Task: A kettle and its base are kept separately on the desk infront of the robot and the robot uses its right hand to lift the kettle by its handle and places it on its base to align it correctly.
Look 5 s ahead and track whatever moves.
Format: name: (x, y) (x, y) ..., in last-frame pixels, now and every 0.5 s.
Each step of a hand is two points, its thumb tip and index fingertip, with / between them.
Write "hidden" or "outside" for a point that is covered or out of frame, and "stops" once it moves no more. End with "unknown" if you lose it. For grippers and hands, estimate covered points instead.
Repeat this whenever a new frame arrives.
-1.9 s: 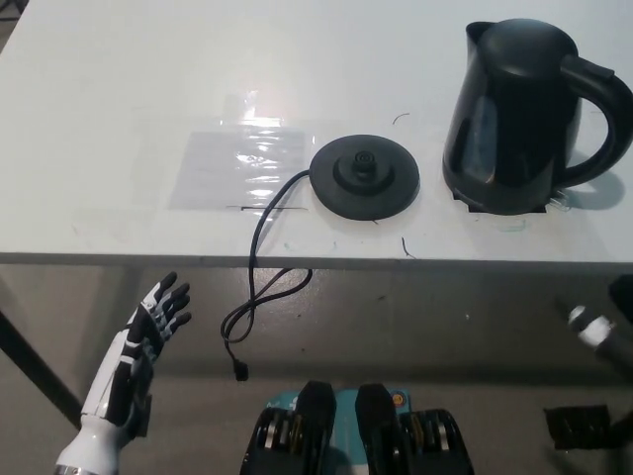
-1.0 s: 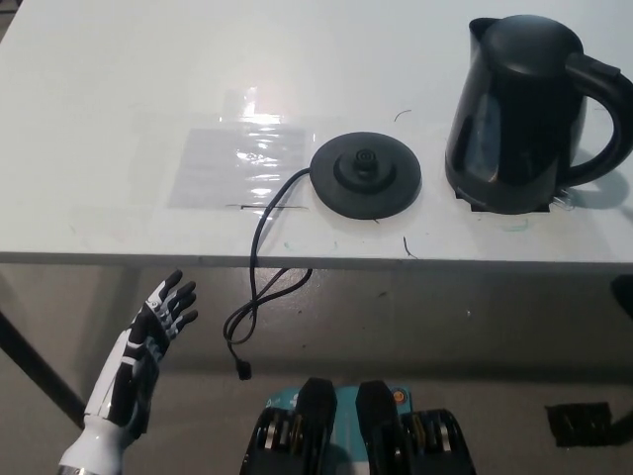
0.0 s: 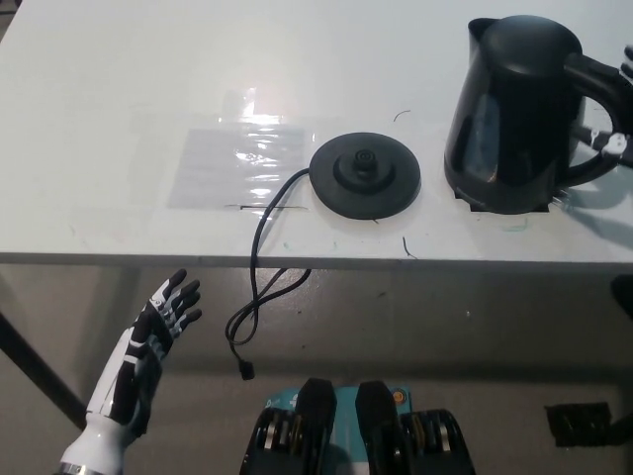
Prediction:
black electric kettle: (523, 118) (523, 118) (523, 118) (523, 118) (538, 122) (538, 123) (525, 121) (504, 105) (459, 79) (437, 62) (414, 65)
right robot hand: (572, 130)/(627, 48) (563, 182)/(606, 118) (556, 164)/(600, 109) (573, 142)/(590, 102) (596, 134)/(613, 87) (602, 131)/(622, 82) (597, 107)/(626, 57) (576, 90)/(613, 37) (531, 59)/(566, 3) (514, 34)/(540, 0) (489, 35)/(514, 0)

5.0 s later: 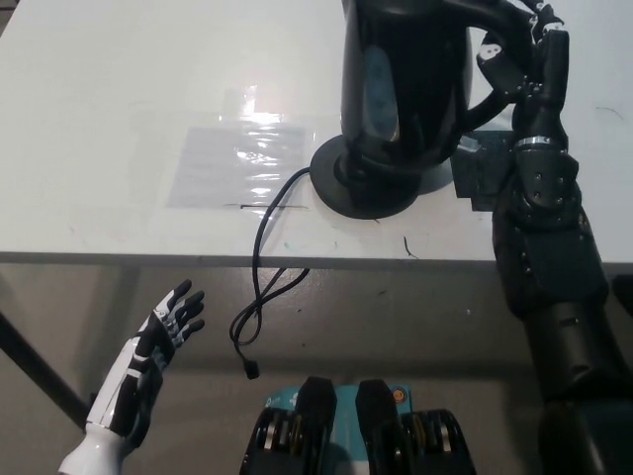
black electric kettle: (414, 65) (395, 81) (377, 82) (378, 88) (375, 92) (372, 99) (377, 96) (385, 98) (388, 101) (379, 101) (372, 100)
right robot hand: (489, 35)/(514, 0) (467, 50)/(485, 8) (450, 50)/(466, 9) (448, 55)/(458, 18) (446, 60)/(460, 18) (446, 68)/(467, 23) (453, 65)/(472, 17) (455, 66)/(474, 18) (458, 70)/(476, 23) (454, 74)/(471, 30) (445, 68)/(460, 25)

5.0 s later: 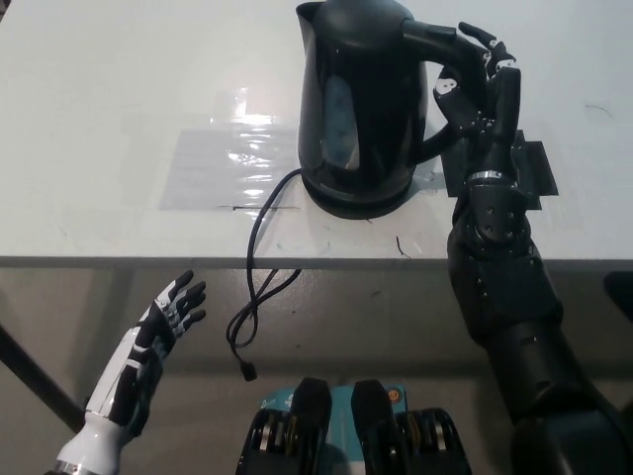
black electric kettle: (372, 100) (372, 99) (364, 100) (343, 101) (338, 106) (376, 109) (387, 111) (379, 113) stops
right robot hand: (445, 68)/(460, 25) (445, 67)/(457, 25) (433, 64)/(446, 19) (403, 63)/(412, 14) (392, 66)/(391, 17) (446, 81)/(450, 38) (461, 88)/(472, 43) (445, 104)/(489, 48) (441, 119)/(486, 60) (464, 118)/(511, 50) (529, 115)/(584, 29)

